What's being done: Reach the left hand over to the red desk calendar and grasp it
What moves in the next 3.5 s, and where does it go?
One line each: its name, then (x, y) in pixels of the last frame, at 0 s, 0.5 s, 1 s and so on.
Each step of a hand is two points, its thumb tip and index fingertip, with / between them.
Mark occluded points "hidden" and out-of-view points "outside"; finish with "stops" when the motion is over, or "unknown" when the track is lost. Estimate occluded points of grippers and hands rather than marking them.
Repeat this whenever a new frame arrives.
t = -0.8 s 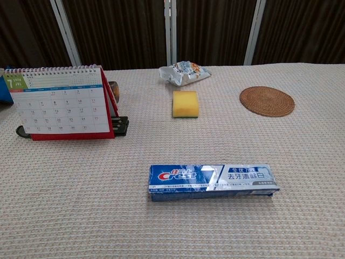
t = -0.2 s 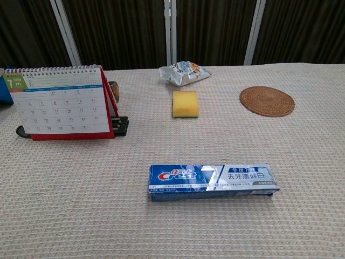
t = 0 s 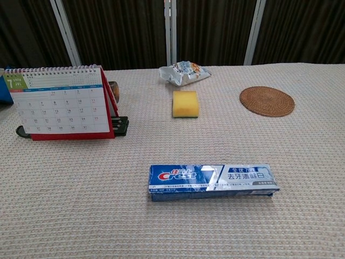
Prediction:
left robot hand: outside outside (0, 151)/(16, 126) (15, 148)/(34, 128) (34, 129)/(51, 122) (32, 95)/(53, 82) (19, 82)/(30, 25) (4, 75)/(18, 37)

